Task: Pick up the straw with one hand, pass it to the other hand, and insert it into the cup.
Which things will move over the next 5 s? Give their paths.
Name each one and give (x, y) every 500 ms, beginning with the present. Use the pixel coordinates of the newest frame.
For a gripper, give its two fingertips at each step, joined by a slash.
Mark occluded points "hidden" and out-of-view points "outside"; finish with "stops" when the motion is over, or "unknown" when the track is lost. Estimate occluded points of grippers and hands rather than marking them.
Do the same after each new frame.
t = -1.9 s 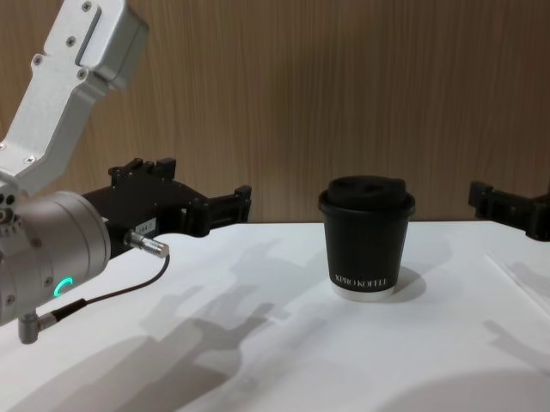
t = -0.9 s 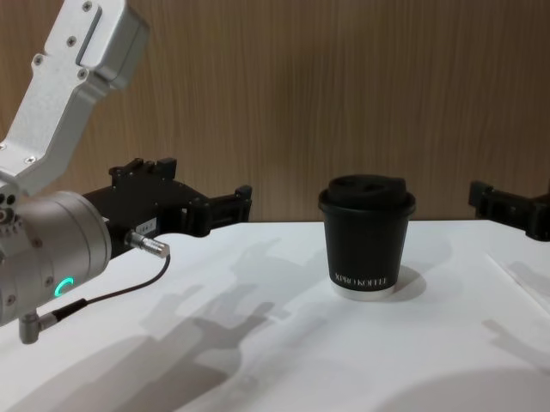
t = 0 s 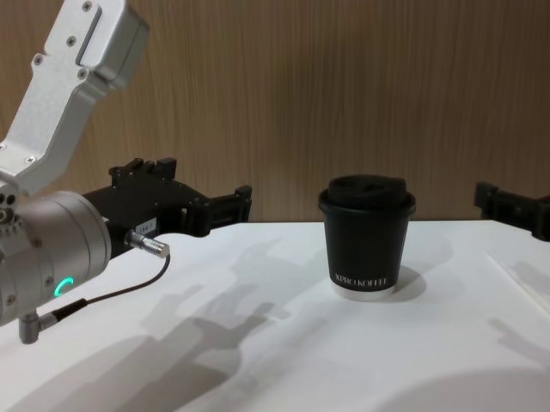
right gripper: (480, 197)/(548, 185) (522, 227)/(548, 217) (535, 252)/(548, 243) (533, 268)/(548, 259) (526, 283)/(548, 274) (518, 292)/(548, 284) (512, 298)/(548, 290) (509, 302)/(548, 294) (508, 306)/(548, 297) (512, 307)/(548, 300) (533, 306)/(547, 303)

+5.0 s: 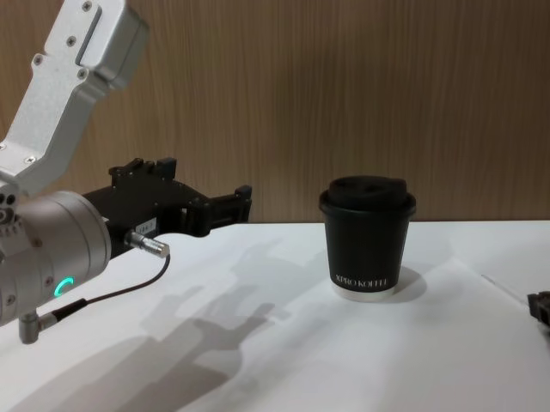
white straw: (528, 302) (527, 298) (529, 254) (523, 191) (495, 123) (459, 64) (442, 32) (439, 23) stops
left gripper: (245, 203)/(168, 172) (245, 203)/(168, 172) (245, 203)/(168, 172) (245, 203)/(168, 172) (245, 203)/(168, 172) (250, 192)/(173, 163) (267, 141)/(189, 124) (278, 60)/(202, 64) (283, 0)/(214, 0) (331, 0)/(260, 0) (361, 0)/(297, 0)
right gripper: (533, 306)/(547, 303) (536, 304)/(547, 301) (538, 260)/(548, 257) (531, 199)/(541, 195) (504, 133)/(513, 126) (468, 74)/(477, 66) (449, 41)/(457, 31) (445, 31)/(452, 21) stops

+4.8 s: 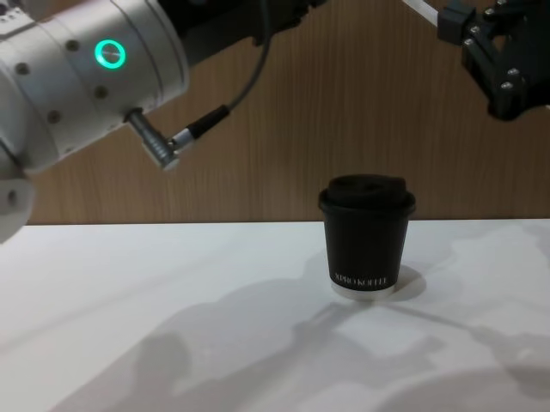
white straw: (438, 21) (438, 20) (438, 19) (438, 19) (439, 18) (439, 17) (426, 28) (392, 23) (364, 27) (349, 43) (344, 60)
left gripper: (359, 0)/(288, 0) (363, 0)/(311, 0) (367, 0)/(334, 0) (371, 0)/(357, 0) (372, 0)/(358, 0) (372, 0)/(360, 0) (369, 0)/(358, 0) (363, 0)/(353, 0) (354, 0)/(345, 0) (345, 0)/(336, 0) (344, 0)/(335, 0)
right gripper: (443, 27)/(450, 17) (443, 27)/(450, 17) (443, 27)/(450, 17) (443, 27)/(450, 16) (431, 33)/(454, 10) (420, 40)/(458, 3) (408, 53)/(473, 0) (404, 60)/(480, 0) stops

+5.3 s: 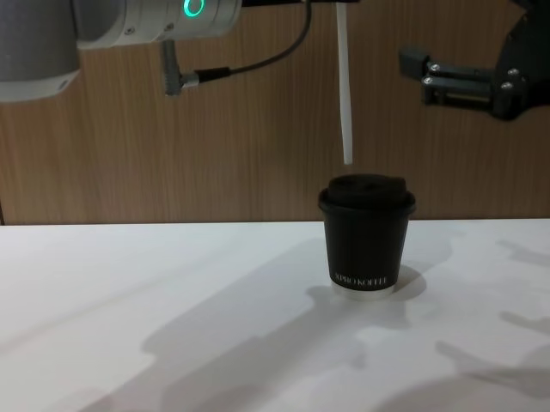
white straw: (344, 67) (342, 73) (339, 84) (337, 96) (342, 101) (338, 138) (337, 165) (337, 173) stops
left gripper: (346, 0)/(337, 0) (346, 0)/(336, 0) (344, 4)/(333, 6) (343, 16)/(332, 18) (348, 22)/(336, 24) (367, 26)/(322, 30) (390, 29)/(299, 34) (397, 42)/(289, 39) (388, 41)/(288, 37) (377, 29)/(288, 29) (374, 21)/(293, 24)
right gripper: (403, 61)/(481, 0) (403, 61)/(481, 0) (403, 61)/(481, 0) (403, 61)/(481, 0) (403, 61)/(481, 0) (403, 61)/(481, 0) (403, 60)/(481, 0) (409, 38)/(489, 0) outside outside outside

